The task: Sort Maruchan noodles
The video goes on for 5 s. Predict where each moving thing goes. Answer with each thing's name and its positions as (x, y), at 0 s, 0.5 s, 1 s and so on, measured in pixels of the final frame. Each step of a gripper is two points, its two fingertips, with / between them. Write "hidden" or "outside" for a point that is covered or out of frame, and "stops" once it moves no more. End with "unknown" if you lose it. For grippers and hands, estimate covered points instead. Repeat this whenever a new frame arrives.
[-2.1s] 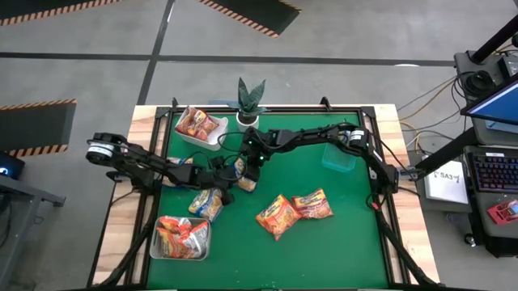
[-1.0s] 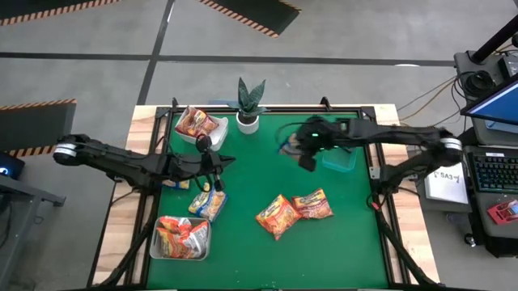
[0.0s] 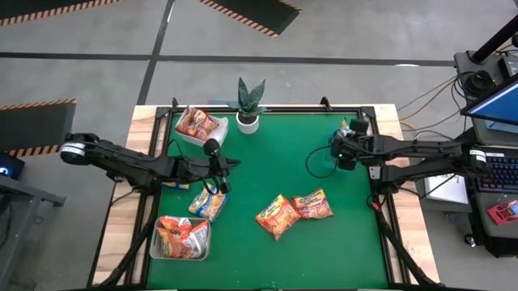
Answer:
robot's right gripper: (344, 138)/(345, 138) (336, 137)/(336, 136) (335, 139)/(335, 139) (331, 143)/(331, 143) (331, 146)/(331, 145) (331, 145)/(332, 138) (332, 141)/(335, 132) (318, 133)/(324, 124) (304, 156)/(308, 146) (300, 184)/(301, 173) (311, 222)/(309, 214)

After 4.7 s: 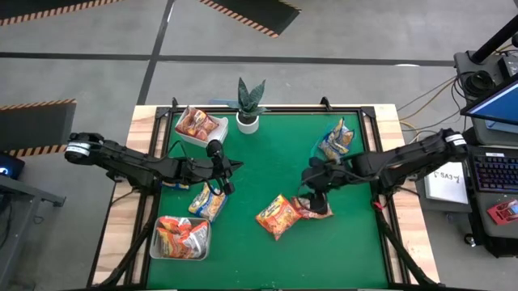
dark red noodle packet: (312, 205) (310, 205) (301, 200) (292, 193) (289, 191) stops
robot's right gripper: (300, 197)/(300, 186) (314, 223)/(313, 215) (305, 211)/(304, 207) (290, 197)/(290, 196) (289, 198)/(289, 198) (290, 195)/(290, 195) (286, 191)/(286, 190) (282, 193)/(282, 193) (284, 188)/(284, 187) (284, 186)/(284, 185) (281, 184)/(281, 183)

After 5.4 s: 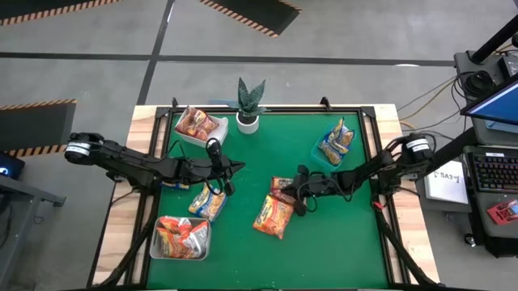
robot's left gripper: (245, 164)/(245, 164) (247, 167)/(247, 167) (260, 173)/(260, 173) (277, 183)/(277, 183) (278, 189)/(278, 189) (283, 194)/(283, 194) stops
robot's right gripper: (280, 191)/(280, 191) (284, 192)/(284, 191) (302, 187)/(302, 187) (308, 192)/(311, 190) (309, 194)/(316, 190) (304, 196)/(313, 191) (303, 194)/(311, 189) (297, 192)/(305, 188) (290, 193)/(296, 189) (291, 190)/(294, 188) (291, 189)/(294, 186)

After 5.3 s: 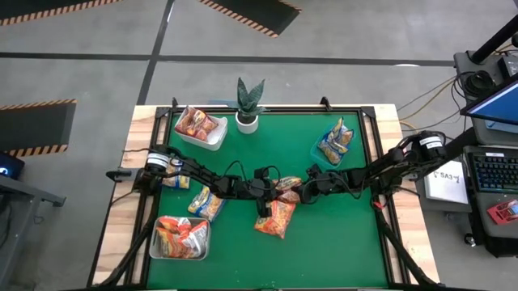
dark red noodle packet: (286, 190) (285, 181) (284, 174) (284, 169) (278, 178) (274, 180) (274, 181) (274, 181) (275, 180) (279, 178) (262, 164)
robot's left gripper: (282, 194)/(282, 194) (280, 188)/(280, 188) (278, 179)/(278, 182) (271, 164)/(272, 175) (274, 165)/(276, 180) (278, 170)/(280, 180) (278, 173)/(279, 177) (278, 174)/(279, 176) (277, 175)/(278, 177) (277, 175)/(277, 177) (272, 168)/(273, 170)
robot's right gripper: (291, 188)/(293, 187) (291, 181)/(292, 179) (292, 174)/(293, 172) (290, 169)/(291, 166) (285, 178)/(286, 174) (279, 180)/(280, 177) (279, 180)/(280, 177) (278, 181)/(279, 177) (277, 182)/(278, 177) (278, 183)/(280, 172) (285, 177)/(288, 165)

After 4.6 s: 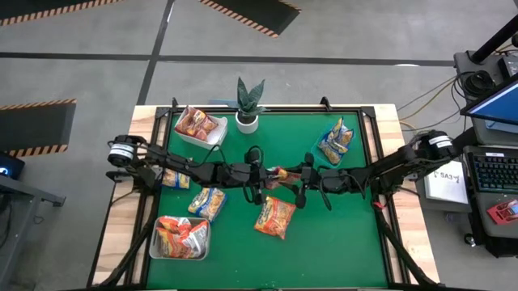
dark red noodle packet: (280, 177) (258, 161) (236, 145) (214, 129) (206, 122) (203, 120) (205, 123) (206, 126) stops
robot's left gripper: (277, 175)/(277, 177) (270, 167)/(270, 169) (241, 149)/(242, 151) (217, 131)/(218, 133) (210, 121)/(211, 123) (204, 117)/(205, 118) (208, 120)/(210, 122) (209, 124)/(211, 126) (205, 121)/(212, 128) (208, 122)/(215, 130) (230, 157)/(234, 167)

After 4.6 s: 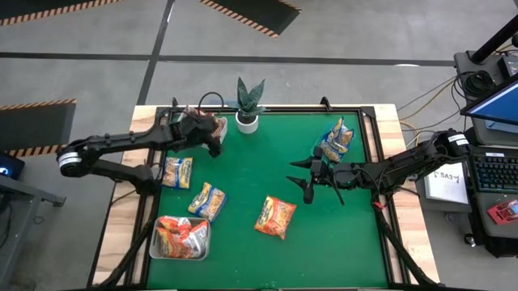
robot's left gripper: (213, 127)/(220, 135) (233, 166)/(236, 177) (242, 184)/(243, 196) (249, 186)/(250, 199) (250, 187)/(251, 199) (252, 187)/(252, 199) (253, 186)/(254, 198) (257, 185)/(258, 197) (261, 183)/(262, 197) (266, 191)/(267, 205) (264, 215)/(264, 215)
robot's right gripper: (286, 175)/(289, 164) (286, 188)/(287, 177) (297, 198)/(300, 189) (297, 207)/(301, 201) (293, 211)/(297, 204) (285, 215)/(289, 207) (280, 210)/(282, 205) (281, 207)/(281, 207) (278, 198)/(278, 198) (286, 201)/(286, 199) (286, 206)/(291, 198)

